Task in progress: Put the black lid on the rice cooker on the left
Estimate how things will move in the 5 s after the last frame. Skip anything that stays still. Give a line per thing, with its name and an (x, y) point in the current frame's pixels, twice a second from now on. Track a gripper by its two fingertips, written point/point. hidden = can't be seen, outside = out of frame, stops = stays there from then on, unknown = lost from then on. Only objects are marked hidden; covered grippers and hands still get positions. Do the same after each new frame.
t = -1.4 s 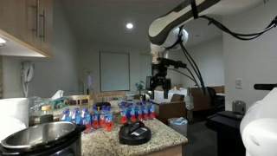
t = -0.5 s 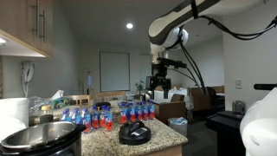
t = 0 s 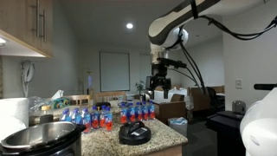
black lid with handle: (135, 133) (135, 133) (135, 133) (135, 133) (135, 133) (135, 133) (132, 134) (129, 134) stops
gripper: (166, 99)/(153, 100) (166, 99)/(153, 100) (151, 104)/(136, 100) (135, 120)/(122, 111) (134, 121)/(122, 112) (141, 122)/(131, 114) (142, 131)/(132, 124) (132, 131)/(123, 122) (125, 128)/(120, 118) (123, 127)/(121, 122) (124, 124)/(123, 123)

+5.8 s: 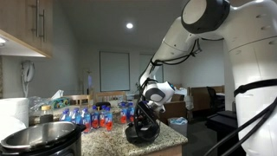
black lid with handle: (142, 132) (144, 118) (139, 113) (135, 114) (123, 111) (104, 111) (81, 115) (54, 122) (37, 128) stops
gripper: (135, 122)/(135, 121) (138, 110)/(137, 109) (133, 102)/(132, 101) (129, 108)/(128, 107) (122, 97)/(121, 96) (106, 96)/(106, 95) (70, 98)/(69, 97) (39, 99)/(37, 97) (30, 114)/(28, 112) (32, 112)/(31, 111) (39, 110)/(38, 109)

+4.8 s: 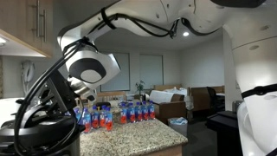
black lid with handle: (37, 130) (37, 130) (36, 130) (37, 131) (37, 131) (38, 131) (38, 131) (39, 132) (39, 132) (41, 132) (43, 132)
gripper: (36, 111)/(35, 109) (39, 111)/(38, 109) (32, 113)/(31, 112) (32, 113)/(30, 112) (36, 112)/(34, 111) (37, 112)/(36, 111) (40, 111)/(38, 110) (43, 111)/(41, 110) (45, 115)/(42, 112) (48, 114)/(39, 108) (49, 115)/(39, 108)

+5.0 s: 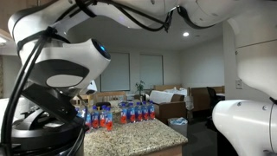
black lid with handle: (43, 132) (46, 132) (46, 132) (46, 132) (46, 132) (48, 131) (52, 130) (57, 130) (55, 133) stops
steel and black rice cooker: (44, 146) (46, 147) (46, 147) (46, 147) (46, 147) (47, 147) (50, 148) (53, 148) stops
gripper: (49, 115)/(39, 108) (51, 115)/(41, 109) (49, 116)/(39, 110) (49, 117)/(38, 111) (49, 117)/(38, 111) (52, 117)/(42, 111) (55, 116)/(44, 111) (65, 115)/(55, 111) (67, 118)/(55, 115) (66, 116)/(54, 114) (65, 115)/(53, 113)

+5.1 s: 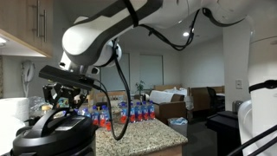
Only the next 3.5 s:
gripper: (66, 115)/(54, 113) (66, 116)/(56, 112) (65, 116)/(56, 110) (71, 114)/(59, 105) (79, 102)/(62, 88) (97, 100)/(83, 88) (118, 103)/(106, 94) (125, 104)/(113, 96)

